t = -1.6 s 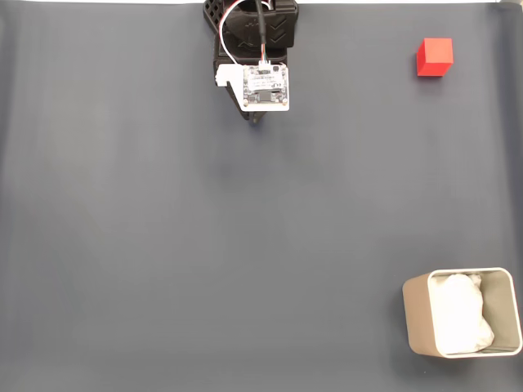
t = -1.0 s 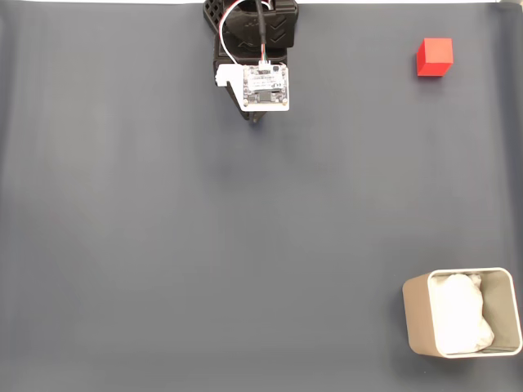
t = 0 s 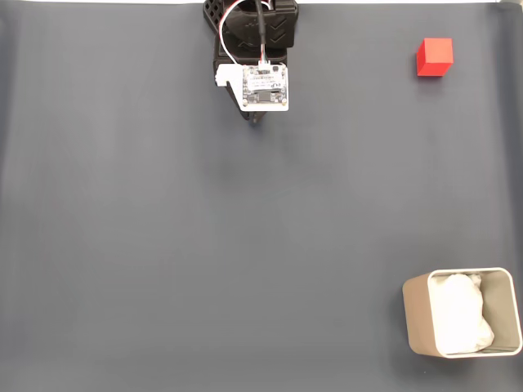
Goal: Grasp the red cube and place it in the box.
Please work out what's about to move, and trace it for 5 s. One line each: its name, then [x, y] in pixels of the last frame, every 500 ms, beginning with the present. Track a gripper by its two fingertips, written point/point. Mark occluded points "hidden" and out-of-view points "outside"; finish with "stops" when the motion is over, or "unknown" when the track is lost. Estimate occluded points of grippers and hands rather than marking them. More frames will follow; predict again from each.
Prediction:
black gripper: [248, 119]/[255, 122] [248, 119]/[255, 122] [248, 124]/[255, 127] [250, 144]/[258, 146] [251, 157]/[259, 158] [254, 168]/[264, 169] [260, 178]/[270, 178] [294, 177]/[304, 178] [357, 163]/[367, 160] [412, 125]/[421, 119] [435, 81]/[444, 74]

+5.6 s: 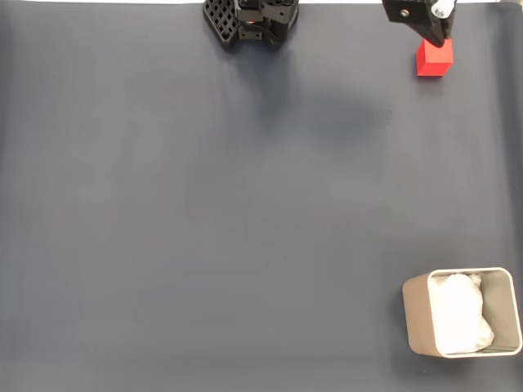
black gripper: [440, 47]/[448, 38] [426, 42]/[433, 12] [433, 49]/[439, 15] [437, 58]/[441, 20] [436, 70]/[440, 30] [436, 77]/[440, 36] [438, 80]/[440, 39] [438, 82]/[439, 40] [434, 79]/[436, 39] [436, 77]/[436, 43] [434, 76]/[435, 44]

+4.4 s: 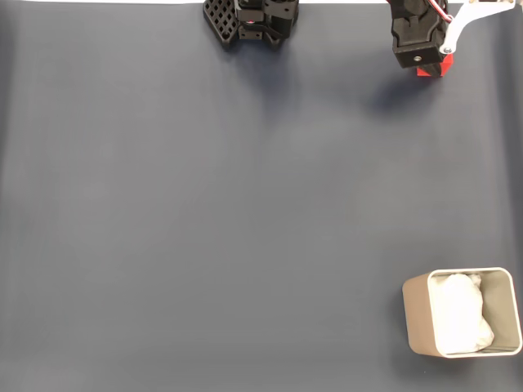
red cube: [435, 57] [433, 58] [431, 58] [435, 69] [463, 119] [473, 175] [469, 235] [484, 270] [487, 290] [487, 307] [491, 311]
black gripper: [436, 77]/[436, 42] [435, 76]/[435, 44] [433, 76]/[433, 45] [436, 85]/[440, 55] [460, 137]/[476, 103] [463, 195]/[490, 161] [451, 257]/[488, 224] [465, 292]/[504, 258] [469, 311]/[507, 278] [469, 328]/[506, 295] [474, 332]/[510, 300]

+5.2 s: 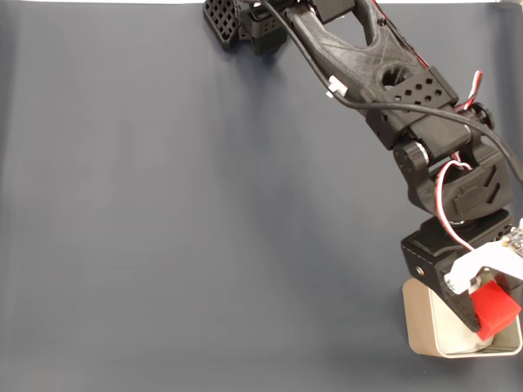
red cube: [494, 310] [493, 308] [491, 308] [492, 310] [465, 311] [451, 312] stops
black gripper: [477, 331]/[513, 298] [476, 328]/[511, 296] [475, 329]/[510, 297] [475, 330]/[511, 298] [478, 332]/[518, 293] [481, 333]/[521, 290] [482, 334]/[521, 290] [477, 333]/[515, 296] [420, 322]/[444, 312] [325, 268]/[337, 267] [269, 186]/[279, 187]

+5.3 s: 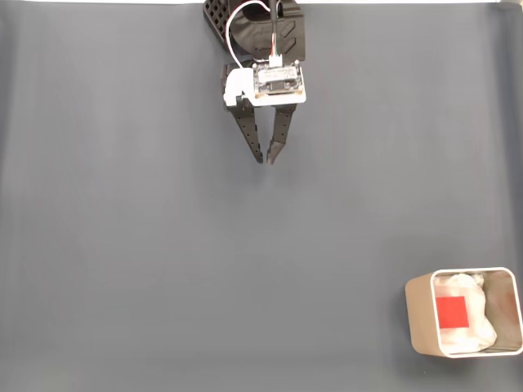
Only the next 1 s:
black gripper: [261, 163]/[270, 163] [256, 131]/[263, 134] [252, 120]/[259, 123]

